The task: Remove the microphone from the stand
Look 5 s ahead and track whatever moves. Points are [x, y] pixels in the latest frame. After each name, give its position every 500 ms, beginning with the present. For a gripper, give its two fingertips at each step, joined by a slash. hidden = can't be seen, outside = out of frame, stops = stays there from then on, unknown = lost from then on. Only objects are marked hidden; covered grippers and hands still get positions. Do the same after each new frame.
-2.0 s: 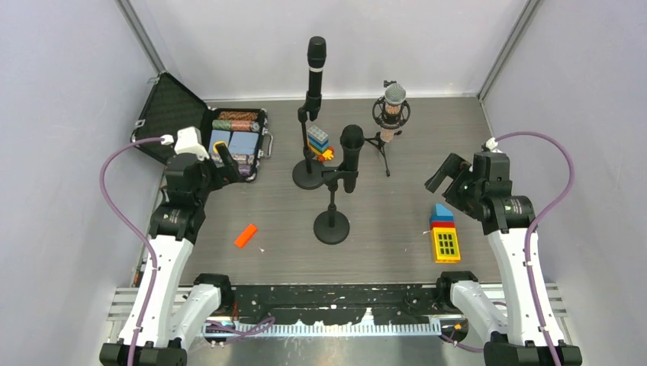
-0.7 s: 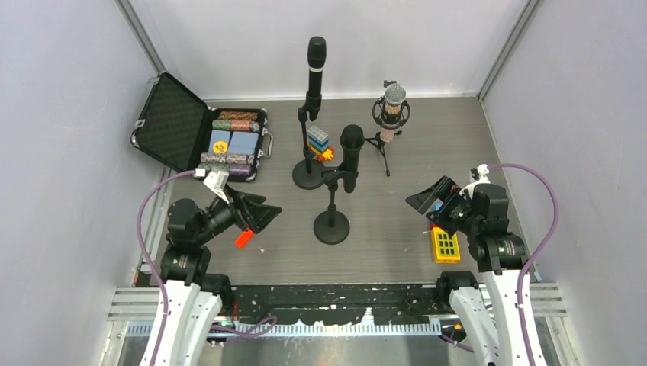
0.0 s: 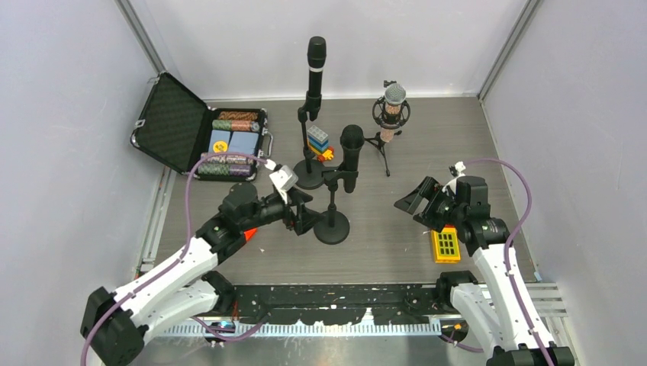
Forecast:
black handheld microphone: [351, 158] [354, 156] [351, 158] [351, 152] [349, 150] [345, 151] [340, 152] [337, 153] [333, 148] [327, 139] [332, 140]
robot's left gripper: [312, 198]/[325, 214] [323, 184]/[334, 197] [327, 184]/[335, 196] [335, 189]/[338, 194] [338, 193]/[339, 195] [335, 195]/[337, 197] [331, 196]/[333, 198] [331, 195]/[333, 197] [330, 193]/[332, 195] [329, 189]/[331, 190] [326, 188]/[328, 190]
robot's right gripper: [396, 204]/[414, 216] [395, 205]/[412, 216] [395, 206]/[412, 217] [393, 208]/[408, 217] [375, 214]/[383, 216] [341, 220]/[349, 214] [336, 212]/[344, 207] [328, 216]/[334, 209] [326, 211]/[331, 205] [327, 209]/[334, 204] [321, 208]/[330, 205]

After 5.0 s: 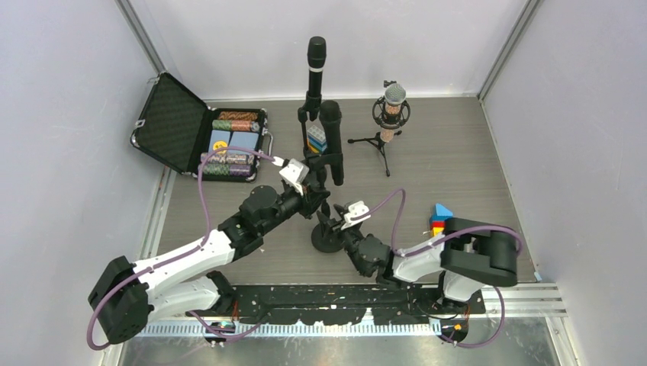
black handheld microphone: [333, 141] [342, 152] [342, 155] [341, 156] [340, 156] [338, 155] [337, 142] [344, 148] [345, 154] [343, 152] [341, 150]
robot's left gripper: [327, 190]/[329, 191] [332, 198]/[333, 200] [331, 199]/[333, 201] [329, 199]/[331, 200] [327, 194]/[334, 201] [330, 193]/[332, 195] [330, 175]/[332, 177] [333, 185]/[335, 187] stops
robot's right gripper: [319, 209]/[333, 203] [324, 212]/[330, 206] [321, 224]/[328, 215] [318, 214]/[322, 209] [316, 216]/[320, 210] [317, 213]/[322, 208] [323, 194]/[331, 192] [317, 213]/[331, 203] [326, 218]/[334, 209] [319, 216]/[327, 208] [318, 207]/[324, 202]

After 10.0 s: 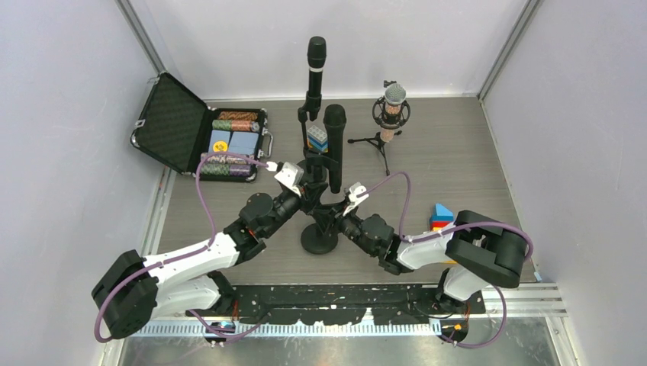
black handheld microphone: [335, 147] [336, 147] [335, 152] [339, 161] stops
robot's left gripper: [323, 180]/[325, 181] [323, 179]/[325, 181] [326, 182]/[328, 183] [330, 183]/[332, 185] [325, 184]/[332, 192] [318, 176]/[335, 195] [315, 167]/[334, 188] [324, 179]/[331, 187] stops
robot's right gripper: [312, 209]/[318, 205] [312, 207]/[320, 203] [316, 204]/[324, 202] [317, 205]/[328, 199] [326, 206]/[343, 199] [329, 207]/[349, 200] [330, 192]/[354, 186] [326, 180]/[350, 175] [320, 172]/[349, 168] [326, 161]/[355, 162] [326, 167]/[354, 171]

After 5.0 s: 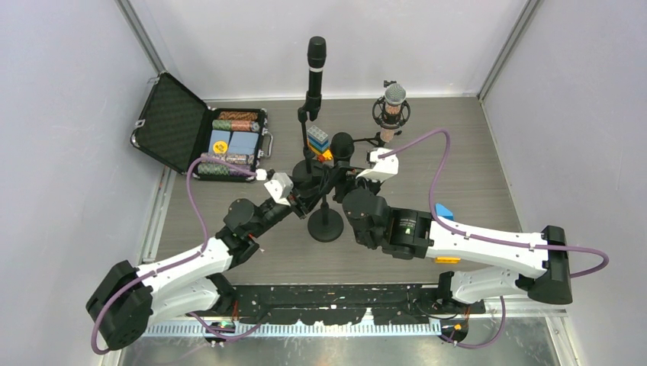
black handheld microphone: [342, 164] [342, 165] [342, 167] [341, 168] [342, 179] [343, 188] stops
robot's left gripper: [324, 179]/[328, 185] [324, 181]/[329, 187] [323, 182]/[328, 188] [323, 184]/[327, 190] [325, 189]/[329, 195] [323, 201]/[328, 206] [323, 201]/[331, 211] [316, 193]/[332, 214] [311, 181]/[329, 203] [323, 183]/[333, 202] [325, 191]/[330, 202]
robot's right gripper: [326, 167]/[353, 171] [324, 170]/[350, 174] [323, 173]/[349, 176] [321, 174]/[346, 177] [324, 180]/[350, 180] [324, 192]/[351, 189] [325, 188]/[354, 186] [329, 187]/[353, 186] [328, 187]/[355, 183] [329, 184]/[351, 180] [333, 184]/[348, 180]

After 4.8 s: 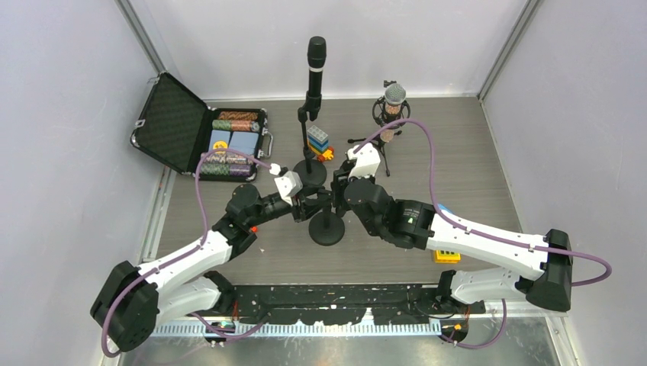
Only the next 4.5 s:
black handheld microphone: [345, 187] [343, 188] [342, 188] [342, 188] [342, 188] [346, 188] [374, 198] [371, 224] [379, 235] [389, 235]
robot's left gripper: [326, 190]/[331, 200] [323, 193]/[328, 204] [323, 193]/[328, 204] [322, 194]/[327, 206] [322, 194]/[327, 206] [322, 194]/[327, 206] [321, 191]/[328, 208] [312, 184]/[328, 211] [295, 177]/[317, 201] [292, 177]/[314, 201]
robot's right gripper: [333, 183]/[349, 180] [333, 185]/[347, 181] [333, 185]/[346, 181] [333, 186]/[346, 181] [334, 185]/[347, 180] [339, 183]/[352, 180] [369, 192]/[382, 191] [365, 216]/[377, 214] [374, 226]/[385, 226] [386, 224]/[398, 225]

